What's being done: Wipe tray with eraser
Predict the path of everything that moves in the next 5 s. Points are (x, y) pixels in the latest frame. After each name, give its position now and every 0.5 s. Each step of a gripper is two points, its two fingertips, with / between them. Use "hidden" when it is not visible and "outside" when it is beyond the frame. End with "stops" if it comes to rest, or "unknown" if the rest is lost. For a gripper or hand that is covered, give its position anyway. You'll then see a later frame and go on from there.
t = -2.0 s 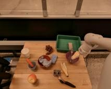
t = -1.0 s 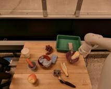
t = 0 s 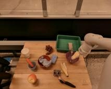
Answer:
robot's right gripper: (74, 58)/(84, 56) (69, 55)/(79, 51) (60, 47)/(69, 42) (58, 44)/(67, 39) (61, 44)/(70, 42) (64, 43)/(73, 41) (67, 43)/(76, 42) (69, 44)/(78, 43) (68, 45)/(77, 44) (69, 45)/(77, 44) (69, 46)/(77, 45)

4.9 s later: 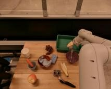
beige eraser: (71, 46) (71, 46) (71, 46) (70, 46) (69, 45) (69, 44) (70, 43) (66, 42) (65, 43) (69, 42) (68, 42)
robot's right gripper: (69, 46)/(77, 45) (68, 47)/(76, 46) (68, 48)/(76, 47) (68, 48)/(72, 48) (70, 48)/(70, 48) (70, 46)/(71, 46) (72, 46)/(72, 46) (68, 44)/(68, 44) (66, 45)/(66, 45) (72, 45)/(72, 45) (70, 43)/(71, 43)

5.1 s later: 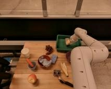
beige eraser: (68, 42) (66, 44) (70, 43) (69, 43) (64, 44) (66, 45) (69, 44) (68, 44) (65, 43) (65, 42) (65, 42)
robot's right gripper: (69, 43)/(70, 43) (67, 46)/(67, 46) (71, 46)/(72, 46) (72, 45)/(72, 45) (65, 46)/(65, 46) (67, 47)/(67, 46) (72, 46)/(73, 46) (68, 45)/(68, 45) (68, 45)/(68, 45) (74, 45)/(74, 45) (71, 44)/(72, 44)

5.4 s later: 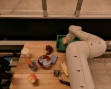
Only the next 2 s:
beige eraser: (65, 41) (68, 42) (69, 42) (67, 41) (64, 41)
robot's right gripper: (67, 43)/(67, 43) (70, 44)/(71, 43) (74, 44)/(75, 44) (69, 43)/(69, 43) (67, 42)/(68, 42)

